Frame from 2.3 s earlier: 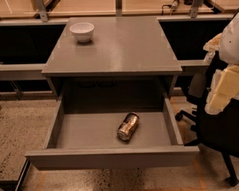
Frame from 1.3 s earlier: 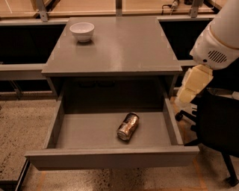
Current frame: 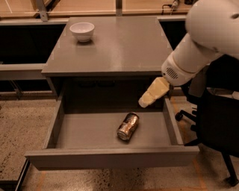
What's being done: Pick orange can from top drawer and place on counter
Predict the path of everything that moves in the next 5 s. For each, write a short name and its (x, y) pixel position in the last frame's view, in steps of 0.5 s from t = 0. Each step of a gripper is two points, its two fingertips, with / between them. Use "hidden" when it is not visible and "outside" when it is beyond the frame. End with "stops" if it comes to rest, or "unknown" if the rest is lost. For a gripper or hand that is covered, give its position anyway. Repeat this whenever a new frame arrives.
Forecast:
orange can: (128, 126) (128, 126) (128, 126) (128, 126) (128, 126) (128, 126) (128, 126) (128, 126) (129, 128) (131, 130) (130, 131)
robot gripper: (141, 104)/(168, 74) (139, 104)/(170, 77) (135, 109)/(169, 87) (129, 115)/(167, 101) (128, 116)/(168, 105) (123, 115)/(163, 108) (118, 114)/(158, 111) (113, 119)/(151, 119) (116, 122)/(147, 122) (121, 125)/(143, 123) (121, 126)/(140, 124)

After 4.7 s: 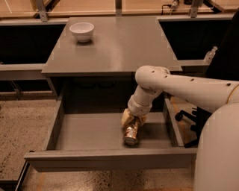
orange can: (132, 130) (132, 129) (137, 123) (143, 112) (147, 93) (148, 79) (149, 73) (145, 66) (145, 54) (140, 49) (137, 50)
robot gripper: (123, 126)/(142, 124) (122, 124)/(142, 122) (127, 116)/(145, 114) (131, 103)/(149, 101) (134, 84)/(151, 81) (136, 71)/(153, 67) (137, 63)/(155, 61) (134, 58)/(151, 56) (134, 46)/(151, 44) (130, 41)/(146, 40) (127, 42)/(144, 40)

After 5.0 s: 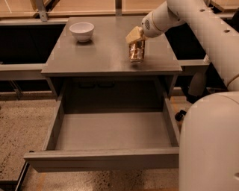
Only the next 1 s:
robot gripper: (127, 42)/(144, 40) (123, 43)/(145, 41) (118, 44)/(151, 37)

